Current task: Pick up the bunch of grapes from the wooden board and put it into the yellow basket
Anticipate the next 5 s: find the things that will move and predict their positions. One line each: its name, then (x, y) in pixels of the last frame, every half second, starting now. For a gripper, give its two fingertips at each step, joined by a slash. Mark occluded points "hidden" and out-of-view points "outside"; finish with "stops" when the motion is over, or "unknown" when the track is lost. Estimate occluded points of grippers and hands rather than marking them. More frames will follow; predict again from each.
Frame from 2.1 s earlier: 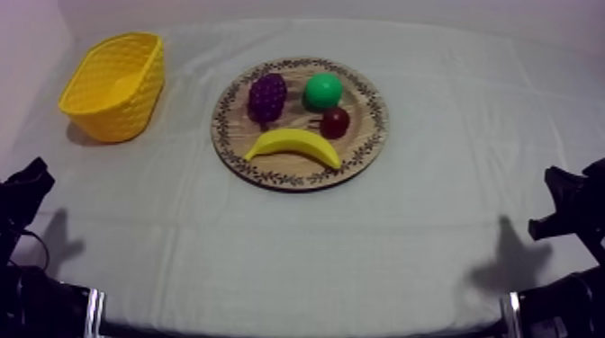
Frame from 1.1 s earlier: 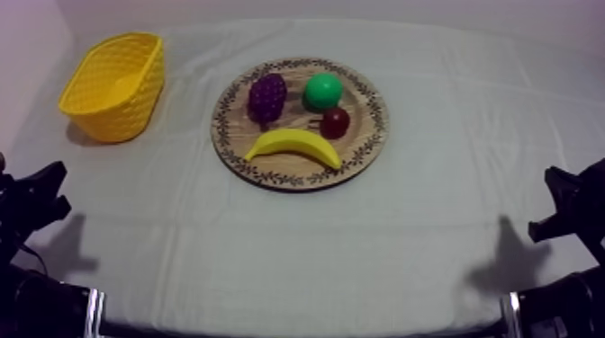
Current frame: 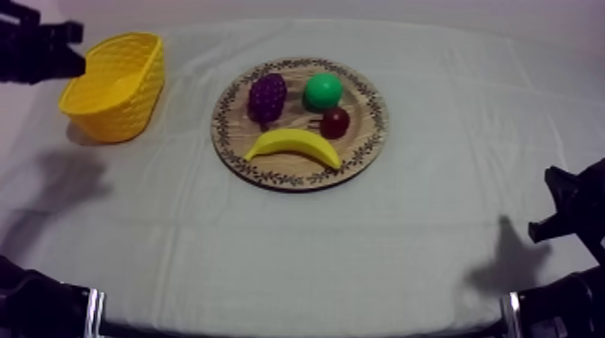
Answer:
purple bunch of grapes: (268, 99) (268, 99) (268, 99) (268, 99) (268, 99) (268, 99) (268, 99) (270, 99) (265, 91) (253, 70) (237, 44)
robot's left gripper: (74, 76)/(74, 76) (177, 33)/(177, 33) (250, 43)/(251, 43) (233, 34)/(271, 34) (232, 48)/(290, 51) (241, 78)/(295, 85) (246, 90)/(296, 99) (248, 101)/(292, 110) (250, 102)/(288, 110) (232, 79)/(273, 87) (212, 38)/(259, 43)

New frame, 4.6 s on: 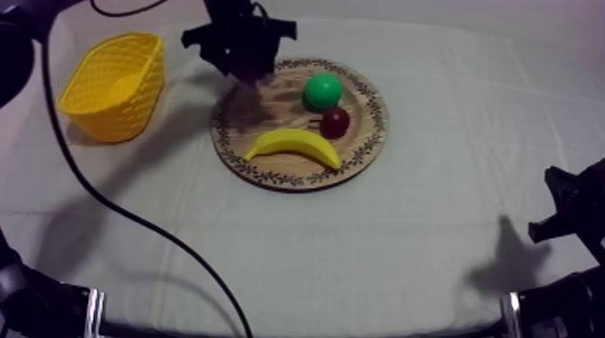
purple bunch of grapes: (249, 62) (234, 40) (201, 23) (138, 20) (91, 25) (101, 44) (108, 66) (113, 89) (114, 94) stops
robot's left gripper: (228, 72)/(270, 79) (211, 33)/(258, 38) (184, 34)/(229, 37) (118, 33)/(159, 29) (70, 40)/(109, 33) (81, 54)/(119, 48) (97, 82)/(133, 77) (93, 88)/(134, 81) (82, 78)/(131, 67) (72, 63)/(111, 55) (52, 75)/(66, 73)

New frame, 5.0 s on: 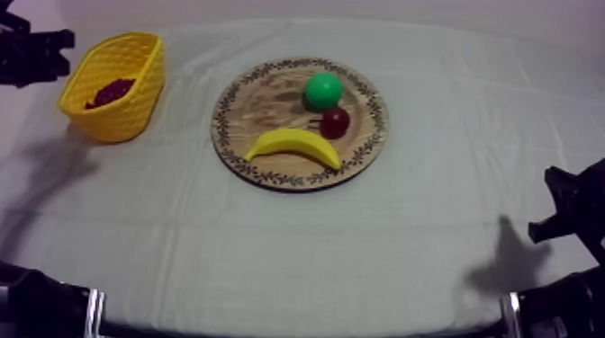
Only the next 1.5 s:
robot's left gripper: (52, 75)/(66, 73) (39, 110)/(39, 110) (37, 158)/(38, 157) (42, 175)/(43, 175)

